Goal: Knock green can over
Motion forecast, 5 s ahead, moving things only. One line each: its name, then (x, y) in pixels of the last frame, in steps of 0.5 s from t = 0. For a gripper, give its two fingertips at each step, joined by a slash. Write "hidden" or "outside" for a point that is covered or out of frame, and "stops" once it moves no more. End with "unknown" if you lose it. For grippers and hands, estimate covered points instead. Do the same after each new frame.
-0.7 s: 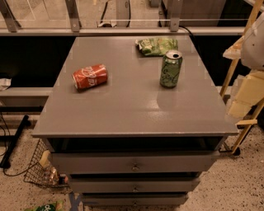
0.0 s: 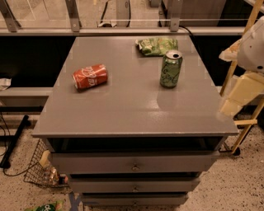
green soda can: (171, 69) (171, 69) (171, 69) (171, 69) (171, 69) (170, 69) (169, 68) (171, 67) (172, 62) (168, 60) (159, 70)
robot gripper: (219, 57)/(219, 116) (214, 57)/(202, 102) (208, 53)/(190, 90) (202, 48)/(180, 80) (195, 43)/(170, 70) (182, 44)/(161, 67) (164, 51)/(155, 62) (164, 51)/(157, 62) (161, 49)/(158, 63) (153, 50)/(157, 69) (142, 67)/(153, 83)

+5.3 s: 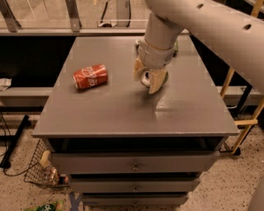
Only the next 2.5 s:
green soda can: (154, 77) (151, 80) (151, 81) (150, 81) (149, 82) (148, 83)
robot gripper: (136, 79)/(151, 93) (133, 87)/(149, 98) (133, 88)/(150, 100) (132, 88)/(149, 100) (130, 88)/(150, 101) (122, 79)/(160, 101)

